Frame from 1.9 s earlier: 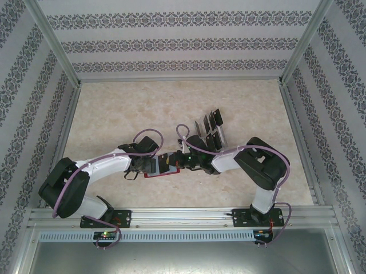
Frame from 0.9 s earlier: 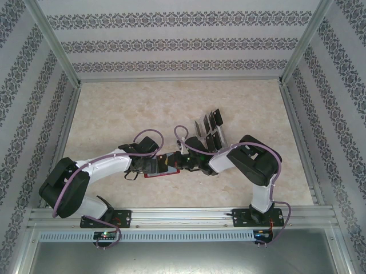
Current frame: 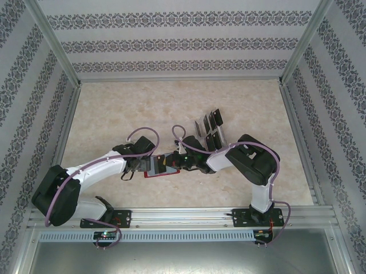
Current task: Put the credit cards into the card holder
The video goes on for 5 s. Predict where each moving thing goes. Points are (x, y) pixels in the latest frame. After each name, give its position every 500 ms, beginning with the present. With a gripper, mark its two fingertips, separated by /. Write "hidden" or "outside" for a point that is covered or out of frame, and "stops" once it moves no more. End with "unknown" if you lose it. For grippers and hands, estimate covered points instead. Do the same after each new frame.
robot's right gripper: (164, 163)/(164, 163) (162, 164)/(162, 164) (159, 163)/(163, 164) (164, 164)/(169, 165) (171, 164)/(171, 164) (167, 163)/(168, 163) (166, 165)/(166, 165) (162, 166)/(162, 166) (161, 166)/(161, 166) (160, 157)/(167, 157) (169, 164)/(178, 164)

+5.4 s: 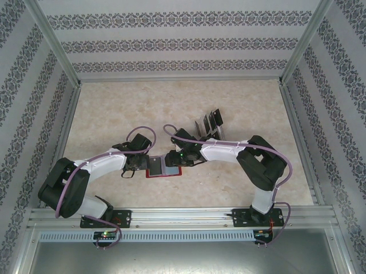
robot's left gripper: (132, 165)/(145, 164) (132, 165)/(145, 164) (132, 165)/(145, 164) (132, 165)/(145, 164) (132, 165)/(145, 164) (126, 157)/(140, 154) (139, 162)/(153, 162) stops
robot's right gripper: (168, 164)/(176, 164) (161, 163)/(169, 163) (159, 162)/(166, 164) (157, 161)/(164, 162) (154, 162)/(161, 164) (154, 161)/(161, 162) (192, 129)/(201, 129) (203, 124)/(210, 123) (193, 126)/(199, 124) (196, 127)/(200, 126) (196, 128)/(200, 127)

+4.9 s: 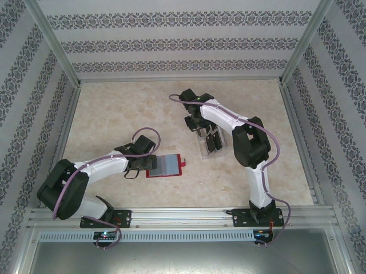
black credit card: (198, 129) (198, 129) (198, 129) (198, 129) (197, 129) (197, 128) (197, 128) (194, 125) (185, 132) (172, 159) (168, 160)
robot's right gripper: (196, 128)/(200, 127) (194, 128)/(198, 127) (196, 128)/(200, 127) (197, 128)/(200, 127) (197, 126)/(200, 126) (198, 126)/(199, 126) (198, 126)/(198, 126) (196, 117)/(197, 116) (187, 131)/(187, 131) (175, 157)/(176, 157) (171, 157)/(171, 157)

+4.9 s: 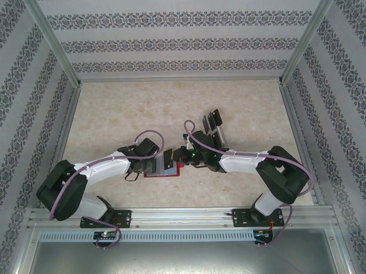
black credit card: (169, 159) (166, 163) (165, 163) (164, 163) (163, 163) (162, 164) (162, 165) stops
robot's left gripper: (136, 166)/(151, 167) (136, 166)/(150, 167) (136, 166)/(150, 167) (135, 167)/(150, 167) (135, 167)/(149, 167) (135, 167)/(149, 167) (129, 167)/(145, 167) stops
robot's right gripper: (172, 157)/(172, 157) (170, 160)/(170, 161) (169, 161)/(169, 161) (169, 161)/(169, 161) (166, 163)/(167, 163) (167, 164)/(167, 165) stops

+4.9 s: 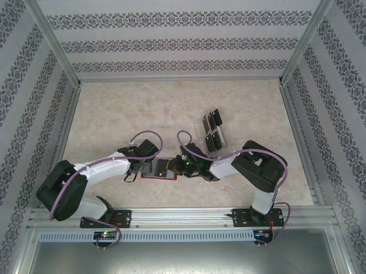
black credit card: (162, 168) (158, 167) (156, 167) (154, 168) (154, 168) (153, 168) stops
robot's left gripper: (130, 166)/(146, 166) (130, 166)/(146, 166) (130, 166)/(146, 166) (127, 167)/(143, 165) (123, 171)/(139, 167) stops
robot's right gripper: (167, 167)/(167, 168) (164, 167)/(164, 167) (162, 166)/(162, 166) (160, 167)/(160, 167) (160, 167)/(160, 167) (159, 167)/(160, 167) (156, 166)/(160, 168) (163, 166)/(164, 166) (157, 166)/(157, 166) (161, 170)/(161, 170) (160, 170)/(160, 170)

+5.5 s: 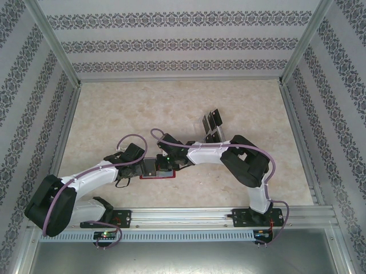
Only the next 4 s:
red card holder: (158, 168) (158, 168) (162, 165) stops
black credit card: (150, 167) (150, 168) (155, 164) (158, 164) (159, 164) (158, 164) stops
robot's right gripper: (157, 169)/(158, 169) (161, 170)/(162, 170) (167, 166)/(167, 166) (171, 165)/(171, 165) (168, 161)/(168, 161) (164, 164)/(164, 164) (163, 158)/(168, 158) (170, 164)/(178, 164) (167, 164)/(174, 165)

